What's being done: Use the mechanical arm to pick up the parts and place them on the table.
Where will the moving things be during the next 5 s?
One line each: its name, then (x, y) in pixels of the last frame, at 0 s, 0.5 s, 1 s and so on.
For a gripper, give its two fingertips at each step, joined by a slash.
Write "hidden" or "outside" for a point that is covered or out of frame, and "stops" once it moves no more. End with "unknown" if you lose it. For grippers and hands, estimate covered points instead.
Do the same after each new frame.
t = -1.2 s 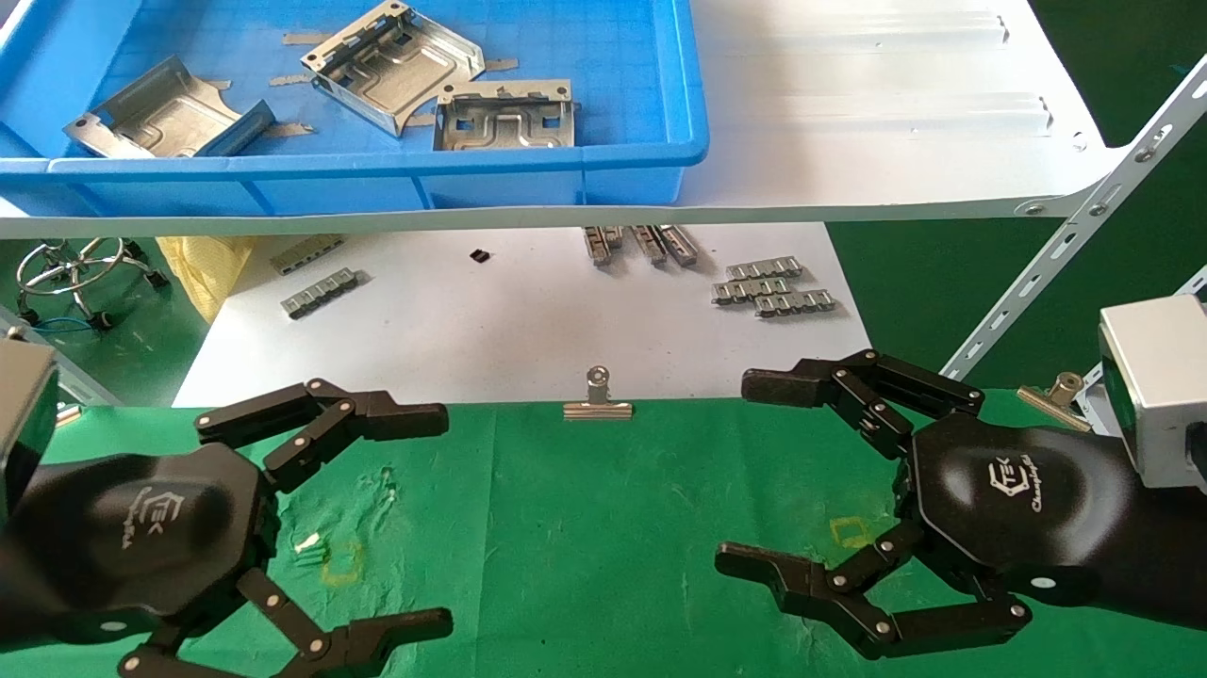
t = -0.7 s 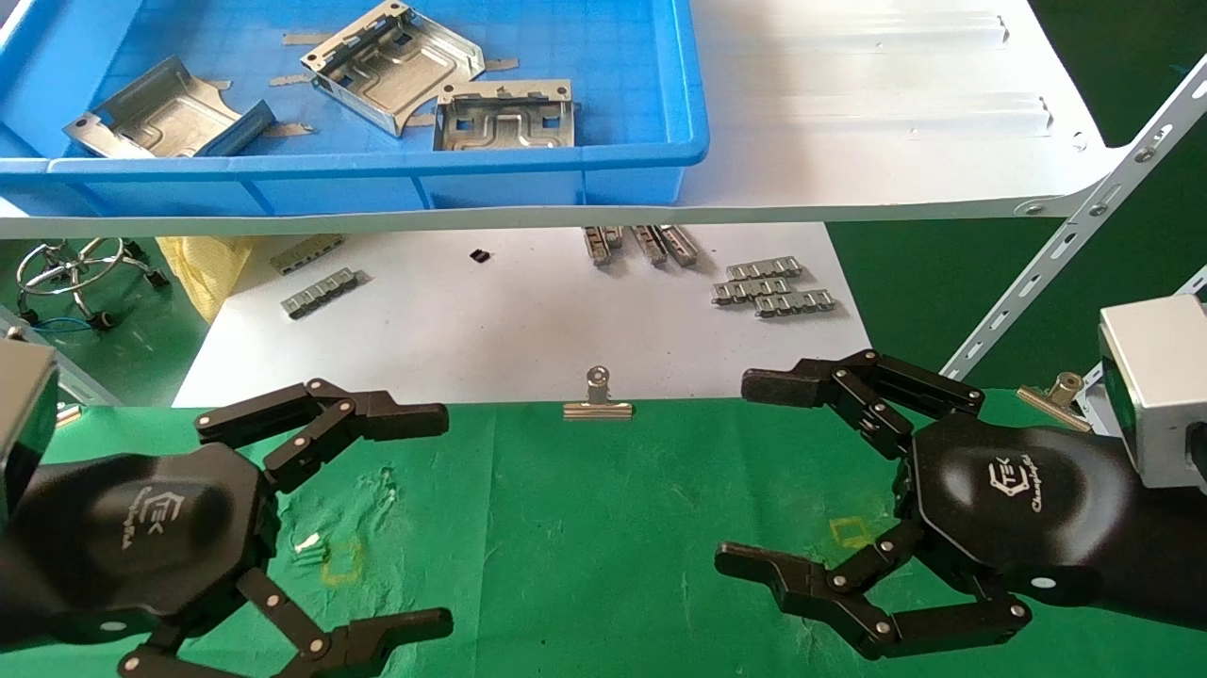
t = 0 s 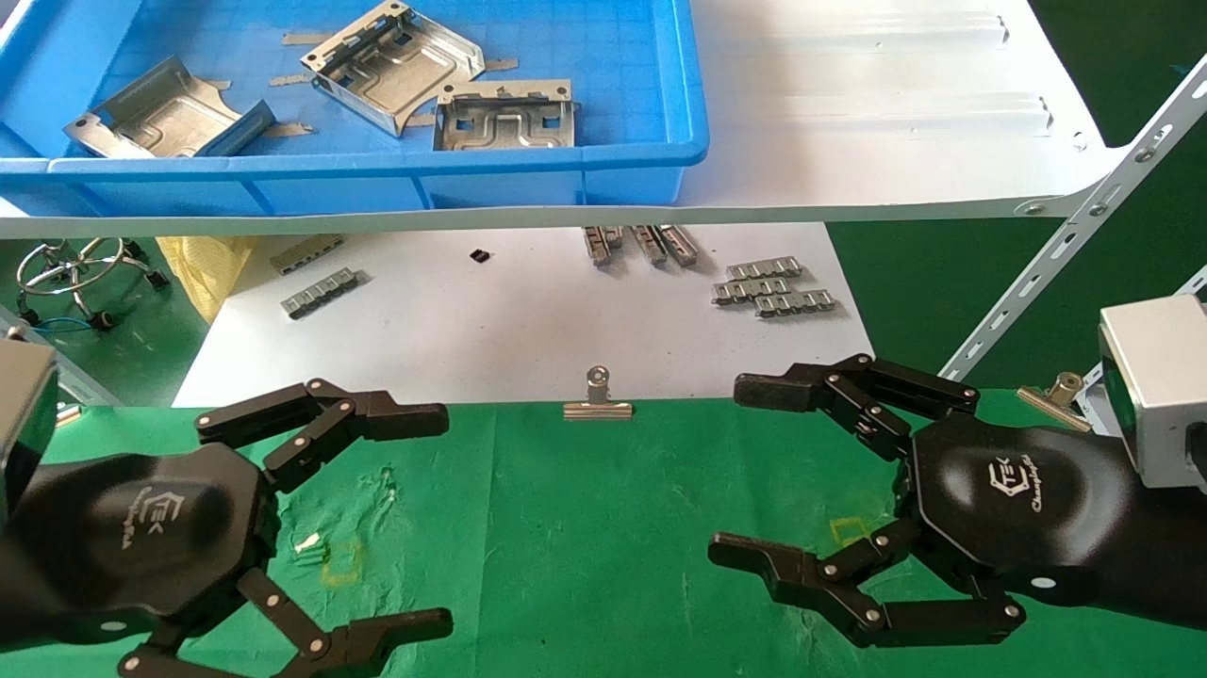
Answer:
silver metal bracket: (392, 68) (392, 68) (392, 68) (392, 68) (392, 68) (392, 68) (392, 68) (399, 69) (431, 50) (405, 15) (395, 88)
blue plastic bin: (336, 94) (336, 94) (336, 94) (336, 94) (336, 94) (336, 94) (336, 94) (336, 94) (366, 94) (387, 94) (387, 94)
silver metal bracket: (170, 122) (170, 122) (170, 122) (170, 122) (170, 122) (170, 122) (170, 122) (170, 122) (196, 124) (213, 124) (213, 124)
silver metal bracket: (504, 126) (504, 126) (504, 126) (504, 126) (504, 126) (504, 126) (504, 126) (504, 126) (553, 113) (586, 110) (586, 115)
left gripper: (445, 418)/(451, 622) (445, 418)/(451, 622) (453, 268)/(456, 398) (461, 118)/(462, 175) (438, 29)/(438, 42) (370, 30)/(368, 43) (387, 41)/(390, 53) (381, 35)/(383, 46) (422, 21)/(424, 34) (404, 5)/(406, 11) (412, 50)/(414, 63)
right gripper: (736, 388)/(711, 548) (713, 411)/(694, 510) (709, 425)/(695, 492) (704, 440)/(697, 474) (702, 448)/(698, 463) (702, 448)/(698, 463) (702, 448)/(698, 463) (702, 448)/(698, 463) (703, 439)/(694, 475) (714, 414)/(695, 508) (732, 392)/(707, 541)

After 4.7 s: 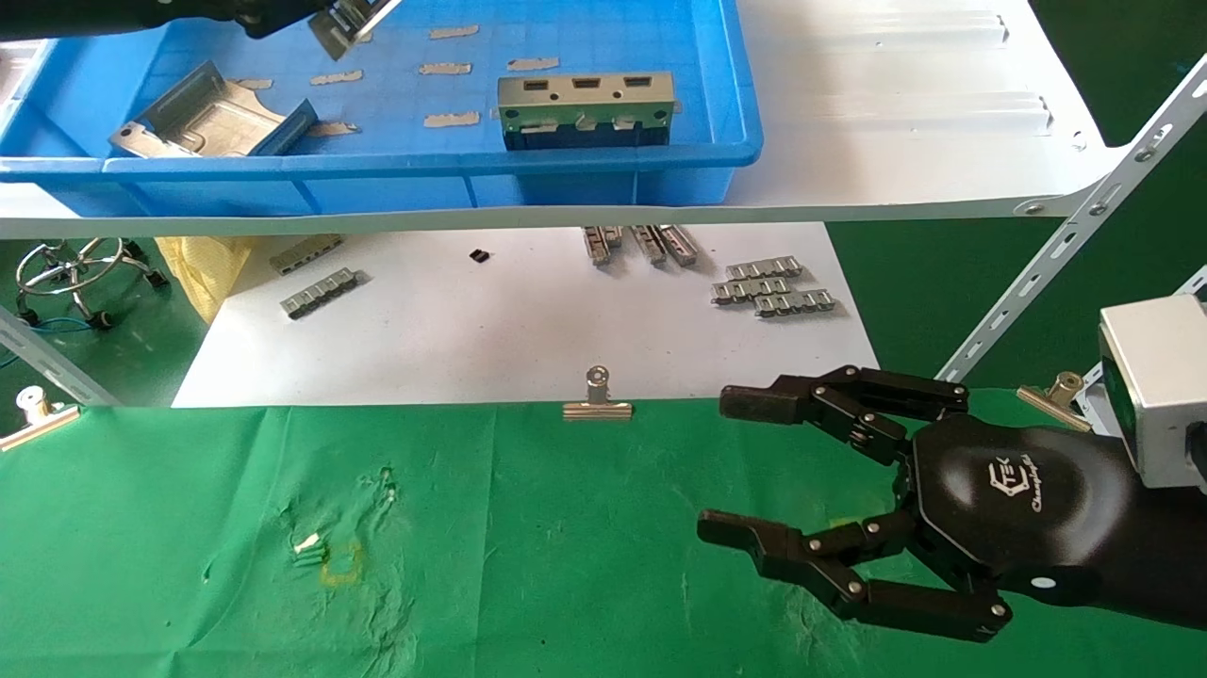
silver metal bracket: (375, 0) (407, 147) (330, 371) (345, 462) (352, 524) (347, 544) stops
left gripper: (373, 0)/(375, 0) (438, 83)/(439, 105) (383, 281)/(383, 301) (379, 390)/(372, 411) (370, 462)/(362, 485) (353, 476)/(353, 507) (356, 448)/(369, 527) (362, 421)/(384, 538) (384, 405)/(404, 542) (414, 405)/(430, 560) (432, 407)/(443, 580)
right gripper: (720, 401)/(698, 525) (739, 386)/(713, 552) stops

